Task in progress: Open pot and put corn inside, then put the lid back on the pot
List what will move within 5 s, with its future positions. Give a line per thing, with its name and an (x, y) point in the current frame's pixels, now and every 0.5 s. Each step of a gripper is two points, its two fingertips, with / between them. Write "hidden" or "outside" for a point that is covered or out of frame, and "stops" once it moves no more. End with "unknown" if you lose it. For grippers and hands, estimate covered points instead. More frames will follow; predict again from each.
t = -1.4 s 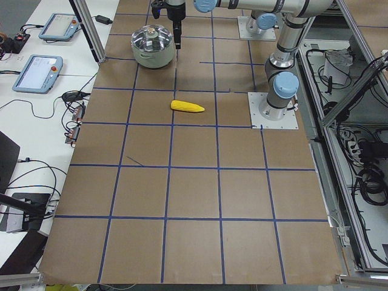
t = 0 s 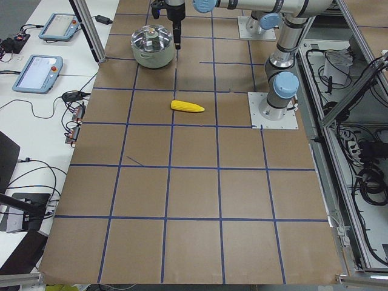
robot's left gripper: (178, 49)/(178, 38) (178, 49)/(178, 38) (179, 50)/(180, 39) (181, 52)/(183, 40) (182, 52)/(183, 40) (181, 52)/(183, 41) (181, 52)/(183, 41) (181, 52)/(183, 41) (182, 53)/(183, 41) (181, 63)/(183, 51) (177, 86)/(180, 74)
robot's right gripper: outside (156, 15)/(155, 5) (150, 29)/(149, 20) (152, 34)/(151, 25) (152, 36)/(151, 27) (151, 37)/(150, 28) (150, 36)/(149, 30) (149, 34)/(148, 29) (147, 18)/(146, 13) outside outside

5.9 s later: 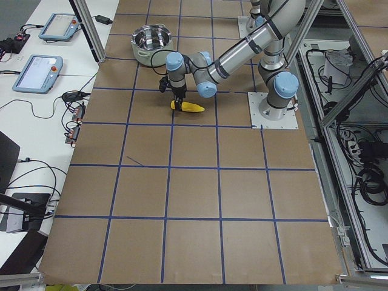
yellow corn cob: (187, 107) (186, 103) (184, 100) (173, 78) (162, 56) (152, 36) (152, 36) (151, 39) (151, 41) stops
robot's left gripper: (181, 110)/(184, 98) (181, 111)/(183, 102) (179, 103)/(180, 97) (162, 73)/(163, 69) (150, 47)/(151, 43) (146, 38)/(147, 35) (147, 39)/(148, 35) (143, 42)/(145, 30) (144, 49)/(147, 37) (161, 55)/(164, 42) (174, 44)/(176, 33)
robot's right gripper: outside outside outside outside outside outside outside outside outside outside (170, 3)/outside

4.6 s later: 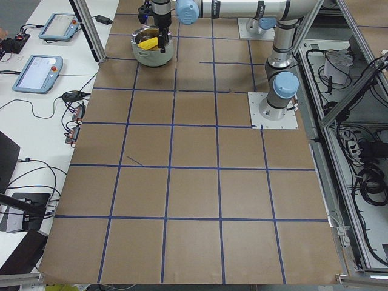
glass pot lid: hidden hidden (168, 8) (160, 17) (152, 26) (151, 29) (150, 32) (148, 35) stops
robot's left gripper: (164, 52)/(166, 40) (175, 43)/(177, 31) (177, 44)/(179, 32) (177, 45)/(179, 33) stops
robot's right gripper: outside (171, 3)/outside (167, 7)/(166, 2) (158, 19)/(158, 15) (151, 24)/(151, 19) (149, 28)/(149, 23) (148, 31)/(148, 26) (147, 32)/(147, 28) stops

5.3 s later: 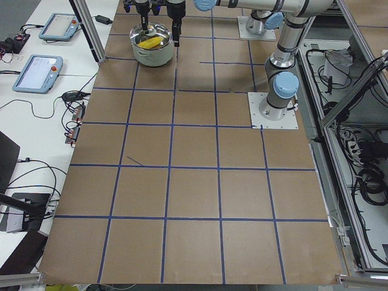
robot's right gripper: (148, 35)/(148, 30) (148, 36)/(148, 31) (148, 36)/(148, 28) (146, 35)/(147, 26) (143, 34)/(144, 25) (141, 35)/(142, 26) (142, 38)/(143, 29) (145, 38)/(145, 29) (147, 38)/(147, 29) (147, 38)/(148, 29) (143, 32)/(144, 22)

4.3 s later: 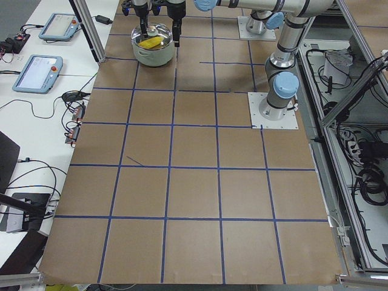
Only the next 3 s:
robot's right gripper: (147, 38)/(148, 29) (146, 36)/(146, 27) (140, 21)/(141, 11) (151, 0)/outside outside outside outside

